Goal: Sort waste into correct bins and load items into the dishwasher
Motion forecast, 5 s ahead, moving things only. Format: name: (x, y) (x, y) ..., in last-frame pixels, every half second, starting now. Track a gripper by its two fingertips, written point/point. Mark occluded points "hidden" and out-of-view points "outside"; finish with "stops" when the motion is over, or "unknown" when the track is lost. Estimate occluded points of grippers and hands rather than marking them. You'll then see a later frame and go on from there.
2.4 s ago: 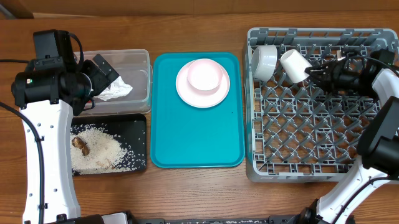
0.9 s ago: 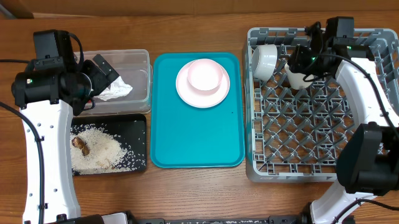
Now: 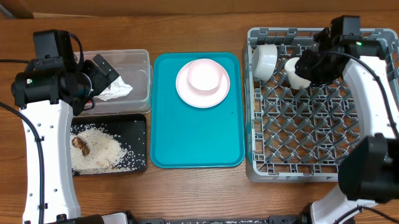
robot's right gripper: (295, 72)/(297, 72) (260, 89)/(269, 90) (253, 92)/(265, 91) (250, 93)/(263, 93) (251, 101)/(261, 101) (249, 105)/(257, 105) (251, 108)/(256, 108) (249, 105)/(253, 105) (251, 106)/(253, 106) (247, 103)/(253, 102) (250, 105)/(253, 105)

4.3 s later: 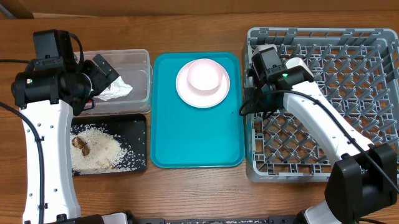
robot's right gripper: (248, 105)/(254, 105) (249, 104)/(253, 104) (250, 105)/(253, 105) (242, 90)/(248, 90) (213, 92)/(219, 90) (199, 93)/(210, 89) (204, 77)/(218, 77) (219, 71)/(229, 74) (219, 79)/(225, 81) (220, 83)/(220, 83) (220, 83)/(220, 83)

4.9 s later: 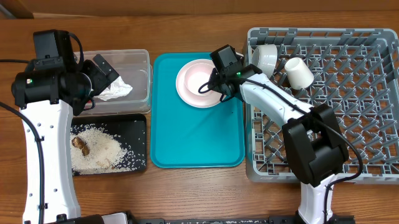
pink bowl: (201, 78) (244, 58) (287, 43) (337, 44) (387, 45) (383, 65) (380, 76) (371, 76) (356, 74) (338, 79) (329, 84)
robot's right gripper: (219, 83)/(220, 83) (232, 69)/(232, 69) (340, 42)/(340, 42) outside outside (384, 66)/(385, 66) (386, 71)/(386, 71) (379, 72)/(379, 72) (353, 67)/(353, 67) (334, 67)/(343, 63) (315, 70)/(330, 64)

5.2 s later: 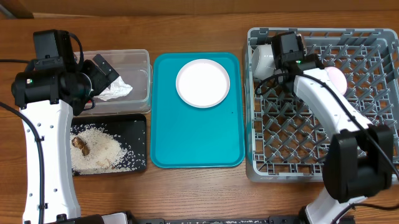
pink plate: (203, 83) (203, 83) (203, 83) (203, 83) (206, 84) (221, 89) (236, 94) (252, 98) (271, 100) (291, 102) (295, 104)
robot's right gripper: (299, 73)/(315, 68) (246, 68)/(263, 67) (220, 77)/(235, 80) (216, 82)/(228, 85) (221, 89)/(228, 91) (223, 91)/(223, 91) (238, 82)/(238, 82) (303, 84)/(303, 84) (324, 82)/(324, 82) (328, 83)/(328, 82) (313, 87)/(313, 87)

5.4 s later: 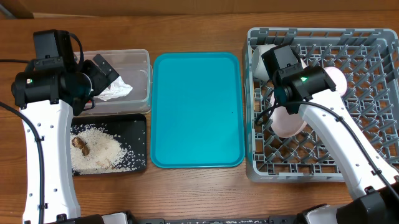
robot's right gripper: (306, 87)/(309, 86) (293, 88)/(317, 77) (252, 72)/(285, 63) (222, 67)/(249, 56) (221, 68)/(248, 56) (221, 68)/(248, 56) (222, 69)/(249, 58) (236, 64)/(269, 50) (289, 82)/(335, 64) (302, 126)/(346, 113) (287, 126)/(323, 116)

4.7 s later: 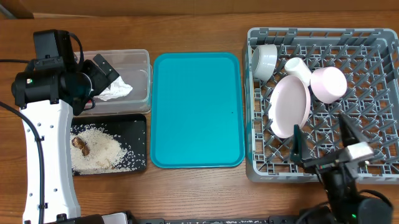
robot's left gripper: (88, 98)/(113, 73) (88, 98)/(113, 73) (88, 98)/(113, 73) (88, 98)/(113, 73) (88, 98)/(113, 73) (88, 105)/(113, 80) (89, 144)/(115, 118) (97, 136)/(120, 119) (105, 127)/(131, 121) (104, 131)/(132, 126) (99, 135)/(132, 130)
robot's right gripper: (296, 125)/(337, 114) (283, 126)/(318, 118) (277, 130)/(309, 123) stops

